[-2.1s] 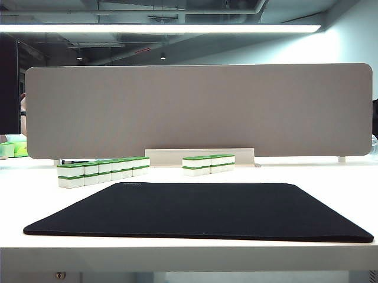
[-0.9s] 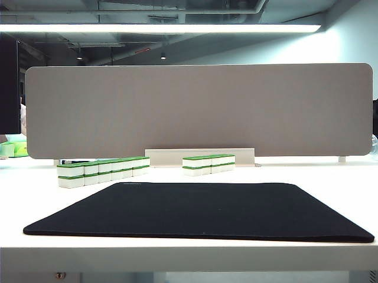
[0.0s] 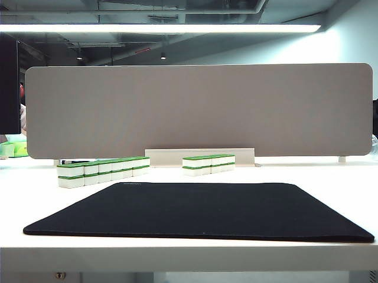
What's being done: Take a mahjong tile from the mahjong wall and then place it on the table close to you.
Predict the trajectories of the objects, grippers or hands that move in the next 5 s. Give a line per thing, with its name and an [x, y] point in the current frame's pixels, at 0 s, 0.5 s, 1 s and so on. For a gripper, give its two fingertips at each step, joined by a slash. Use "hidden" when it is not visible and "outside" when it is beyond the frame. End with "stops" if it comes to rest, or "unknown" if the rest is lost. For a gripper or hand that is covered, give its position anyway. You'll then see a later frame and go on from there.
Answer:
robot's left gripper: outside outside outside outside outside [13, 42]/[13, 42] [41, 49]/[41, 49] [58, 74]/[66, 72] [58, 118]/[81, 117] [56, 142]/[76, 146] [58, 167]/[77, 172]
robot's right gripper: outside outside [354, 9]/[354, 9] [331, 6]/[331, 6] [331, 6]/[331, 6] [332, 6]/[332, 6] [332, 6]/[332, 6] [332, 6]/[332, 6] [333, 9]/[333, 9] [336, 21]/[336, 21] [336, 21]/[336, 21]

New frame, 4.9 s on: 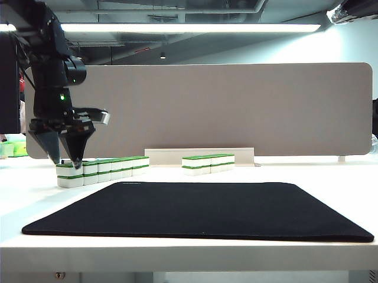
stack of two green-and-white mahjong tiles: [70, 176] [70, 176] [70, 176] [69, 176] [74, 173] [112, 149] [181, 147] [242, 165] [251, 181] [252, 187] [252, 186]
robot's left gripper: [57, 163]/[77, 168] [59, 175]/[78, 181] [61, 181]/[76, 186] [65, 182]/[77, 185] [62, 182]/[74, 184] [89, 151]/[100, 151] [187, 148]/[194, 150] [244, 181]/[251, 186] [250, 188]/[258, 193] [250, 194]/[258, 201] [238, 194]/[255, 206]

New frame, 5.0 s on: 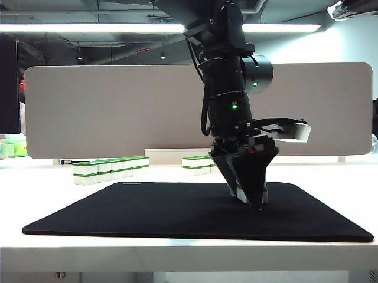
stack of two green-and-white mahjong tiles: [86, 173] [86, 173] [86, 173] [86, 173] [86, 173] [86, 173] [85, 174] [84, 175] [110, 156] [164, 163] [204, 176]
robot's left gripper: [240, 194]/[255, 206] [183, 162]/[195, 172] [95, 129]/[112, 141] [80, 136]/[101, 141] [80, 162]/[100, 168] [81, 172]/[99, 177] [78, 178]/[94, 183] [82, 180]/[92, 182] [108, 164]/[119, 163] [168, 166]/[176, 167] [204, 184]/[210, 187]
robot's right gripper: [336, 16]/[336, 16] [336, 16]/[336, 16] [336, 17]/[336, 17] [336, 17]/[336, 17] [337, 18]/[337, 18] [338, 19]/[338, 19] [340, 21]/[340, 21] [341, 21]/[341, 21] stops

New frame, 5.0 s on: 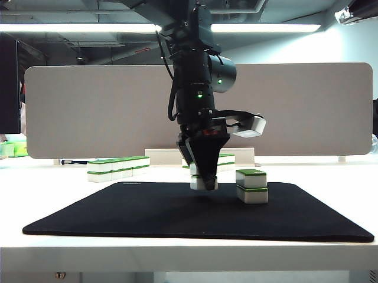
stack of two green-and-white mahjong tiles: [203, 175] [218, 183] [222, 187] stops
robot's left gripper: [203, 183]/[209, 186] [217, 192]/[223, 195] [222, 195]/[229, 198] [216, 197]/[229, 200] [210, 167]/[228, 169] [175, 95]/[177, 96] [149, 38]/[151, 39] [144, 19]/[146, 20] [144, 19]/[146, 20] [145, 3]/[148, 4] [84, 2]/[89, 2]

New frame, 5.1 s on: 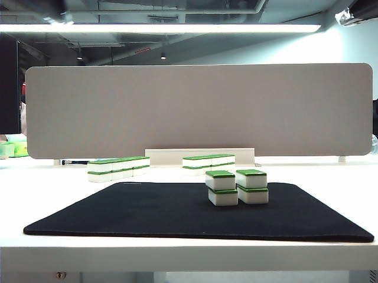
robot's left gripper: [61, 19]/[65, 20] outside outside outside outside stops
robot's right gripper: [344, 23]/[344, 23] [344, 23]/[344, 23] [344, 23]/[344, 23] [344, 23]/[344, 23] [344, 23]/[344, 23] [344, 23]/[344, 23] [344, 23]/[344, 23] outside outside outside outside

